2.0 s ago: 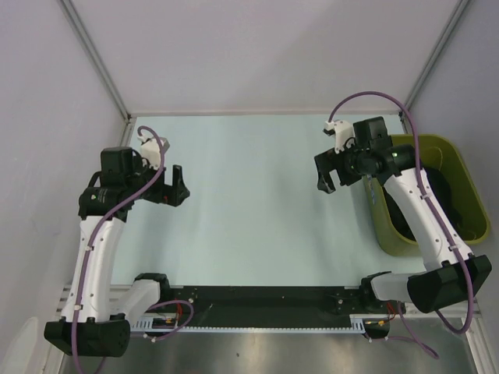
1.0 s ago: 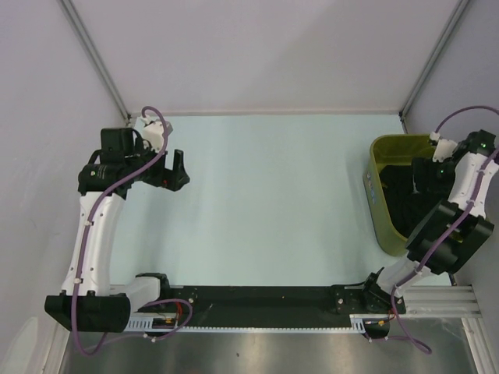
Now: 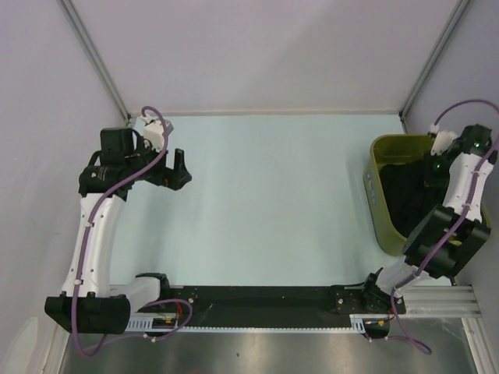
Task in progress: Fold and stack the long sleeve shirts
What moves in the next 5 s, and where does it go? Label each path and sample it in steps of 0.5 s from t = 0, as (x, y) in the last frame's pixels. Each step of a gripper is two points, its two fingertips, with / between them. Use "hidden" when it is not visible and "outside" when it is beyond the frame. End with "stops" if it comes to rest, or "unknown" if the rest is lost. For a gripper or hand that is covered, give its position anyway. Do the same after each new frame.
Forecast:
black long sleeve shirt: (419, 195) (353, 131) (267, 68) (259, 146) (258, 168) (258, 169) (258, 168) (253, 166) (256, 152) (260, 146) (254, 111)
robot's left gripper: (166, 168)/(190, 176) (154, 155)/(179, 158) (137, 147)/(162, 144) (127, 149)/(151, 148) (165, 177)/(185, 187) (209, 184)/(223, 199) (231, 217)/(234, 227) (185, 189)/(185, 189) (153, 166)/(153, 166) (155, 164)/(155, 164) (160, 86)/(160, 86)
robot's right gripper: (420, 187)/(420, 187) (387, 81)/(387, 81) (265, 38)/(265, 38) (280, 121)/(305, 111) (291, 200)/(310, 189) (305, 210)/(324, 200) (324, 206)/(324, 206) (330, 189)/(330, 189) (358, 127)/(358, 127) (370, 105)/(370, 105) (376, 17)/(376, 17)

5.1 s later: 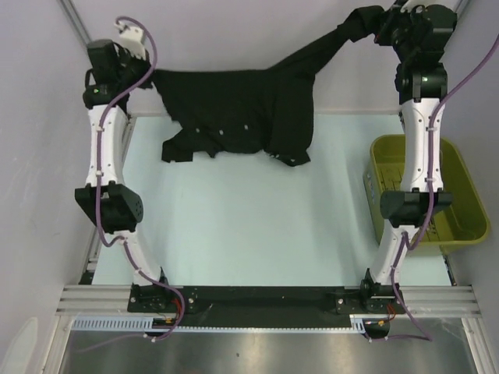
black long sleeve shirt: (253, 105) (287, 105) (250, 172) (246, 180) (247, 183) (247, 185) (245, 195) (243, 208) stops
robot's left gripper: (155, 71)/(155, 71) (148, 95)/(148, 95) (179, 220)/(180, 223) (178, 216)/(182, 225) (180, 221)/(186, 239) (176, 238)/(176, 238) (160, 239)/(160, 239) (157, 232)/(158, 251) (164, 174)/(176, 184) (161, 162)/(175, 166) (171, 157)/(184, 159)
robot's right gripper: (378, 13)/(378, 13) (443, 34)/(443, 34) (350, 207)/(350, 207) (274, 246)/(274, 246) (307, 232)/(315, 208) (314, 244)/(315, 240) (310, 261)/(310, 261) (305, 253)/(303, 229) (301, 151)/(313, 145) (293, 151)/(303, 147) (301, 160)/(307, 158)

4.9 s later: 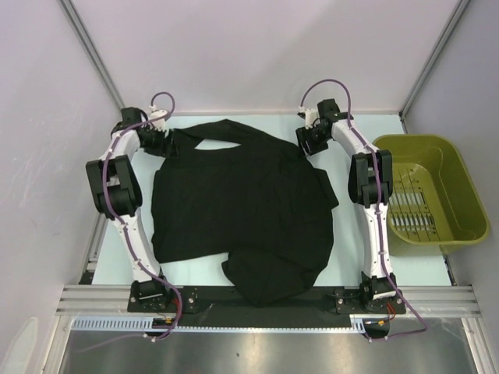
robot's left gripper: (165, 152)/(179, 156) (181, 164)/(181, 164) (169, 163)/(177, 164) (177, 155)/(189, 158) (179, 156)/(192, 160) (178, 146)/(191, 151) (183, 152)/(183, 152) (171, 144)/(171, 144) (161, 132)/(179, 141) (171, 140)/(184, 151) (173, 141)/(180, 148)
robot's right gripper: (299, 159)/(309, 155) (307, 171)/(307, 171) (297, 151)/(308, 147) (279, 149)/(289, 145) (281, 151)/(283, 150) (288, 145)/(288, 145) (293, 138)/(293, 138) (295, 128)/(295, 128) (287, 143)/(302, 133) (294, 140)/(304, 134) (295, 142)/(303, 137)

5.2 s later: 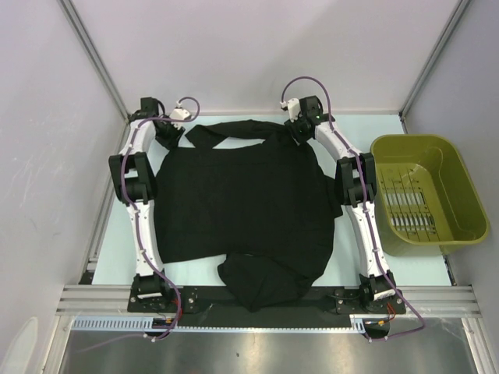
black long sleeve shirt: (244, 209) (244, 209) (244, 208) (244, 207) (245, 211) (246, 215) (246, 219) (246, 219) (246, 219) (246, 220) (246, 224)
robot's left gripper: (172, 143)/(178, 148) (175, 146)/(178, 148) (176, 147)/(176, 147) (173, 140)/(173, 140) (170, 148)/(170, 148) (168, 169)/(168, 169) (166, 192)/(167, 194) (158, 143)/(174, 158) (161, 146)/(179, 156) (160, 146)/(178, 154) (166, 161)/(183, 172)
robot's right gripper: (296, 142)/(302, 137) (295, 140)/(299, 137) (295, 140)/(295, 140) (294, 129)/(294, 129) (300, 135)/(300, 135) (306, 152)/(306, 152) (308, 184)/(311, 181) (285, 136)/(298, 128) (261, 143)/(278, 139) (259, 149)/(259, 149) (273, 203)/(278, 195)

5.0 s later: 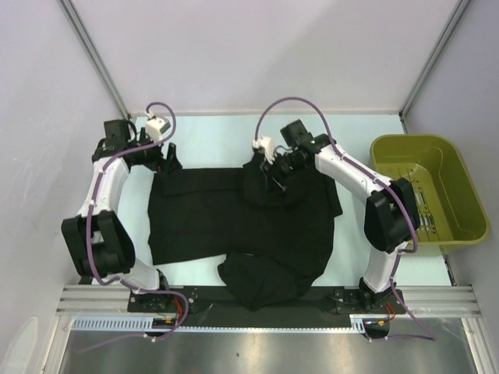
robot's left gripper: (165, 156)/(182, 167) (169, 170)/(187, 182) (170, 169)/(187, 179) (170, 172)/(188, 180) (193, 194)/(208, 196) (203, 193)/(217, 197) (193, 181)/(208, 187) (188, 177)/(201, 185) (211, 173)/(220, 195) (230, 203)/(230, 206) (238, 236)/(238, 236)
robot's right gripper: (267, 193)/(269, 189) (272, 172)/(283, 169) (271, 175)/(271, 175) (234, 207)/(236, 204) (258, 190)/(265, 184) (255, 194)/(262, 190) (231, 193)/(239, 191) (232, 196)/(232, 196) (231, 188)/(231, 188) (238, 203)/(238, 203) (256, 215)/(261, 193)

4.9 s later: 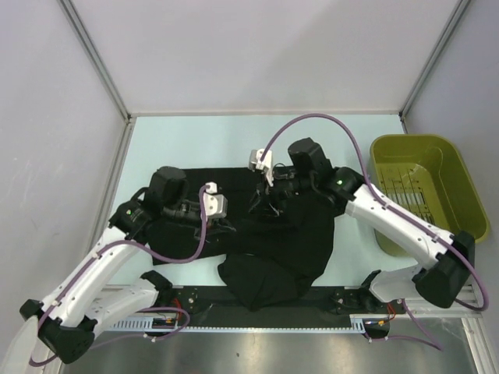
robot's left gripper: (236, 229)/(236, 229) (234, 267)/(234, 267) (227, 271)/(227, 271) (227, 270)/(227, 270) (226, 269)/(226, 269) (226, 269)/(226, 269) (227, 269)/(227, 269) (227, 269)/(227, 269) (227, 269)/(227, 269) (233, 237)/(233, 237) (207, 170)/(207, 170)
robot's right gripper: (250, 211)/(251, 202) (298, 183)/(309, 176) (324, 147)/(329, 146) (326, 181)/(332, 179) (316, 172)/(323, 170) (322, 171)/(322, 171) (329, 174)/(331, 173) (320, 157)/(327, 153) (332, 170)/(333, 169) (317, 162)/(327, 156) (311, 168)/(320, 164)

